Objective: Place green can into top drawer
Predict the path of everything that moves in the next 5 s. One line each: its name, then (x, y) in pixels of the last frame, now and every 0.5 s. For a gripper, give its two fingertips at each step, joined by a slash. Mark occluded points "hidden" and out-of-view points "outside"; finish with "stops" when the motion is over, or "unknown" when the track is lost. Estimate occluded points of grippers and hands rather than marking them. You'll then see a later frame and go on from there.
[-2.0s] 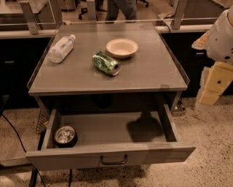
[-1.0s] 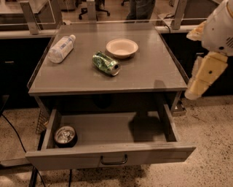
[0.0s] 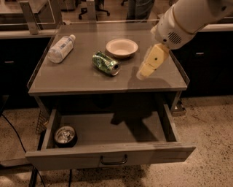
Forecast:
robot gripper: (140, 77)/(151, 31) (131, 76)/(146, 32) (128, 77)/(143, 36) (119, 79)/(136, 41) (111, 80)/(128, 46) (107, 78)/(123, 48) (105, 79)/(120, 51) (104, 79)/(118, 54) (103, 78)/(116, 56) (104, 73)/(113, 59) (104, 71)/(112, 60)

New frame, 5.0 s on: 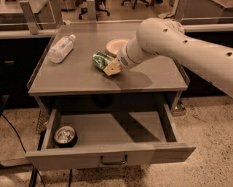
green can: (106, 63) (109, 62) (112, 62) (116, 66) (117, 69) (121, 80) (126, 91) (123, 102) (121, 112) (120, 118) (121, 121)
robot gripper: (104, 71)/(112, 60) (109, 71)/(116, 59) (114, 72)/(121, 58) (119, 76)/(126, 61) (122, 81)/(128, 63) (128, 91)/(132, 71) (133, 103)/(135, 81) (130, 114)/(131, 93) (128, 122)/(128, 102) (127, 128)/(126, 108) (127, 131)/(127, 112)

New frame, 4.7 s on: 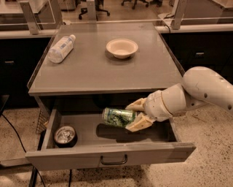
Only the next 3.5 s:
green can: (120, 118) (121, 123) (121, 127) (120, 130) (118, 131) (117, 132) (116, 132) (116, 134)
robot gripper: (126, 128)/(126, 108) (127, 133)/(127, 114) (127, 136)/(126, 118) (125, 138)/(126, 121) (124, 140)/(124, 122) (122, 140)/(123, 123) (122, 141)/(122, 123) (125, 145)/(124, 118)

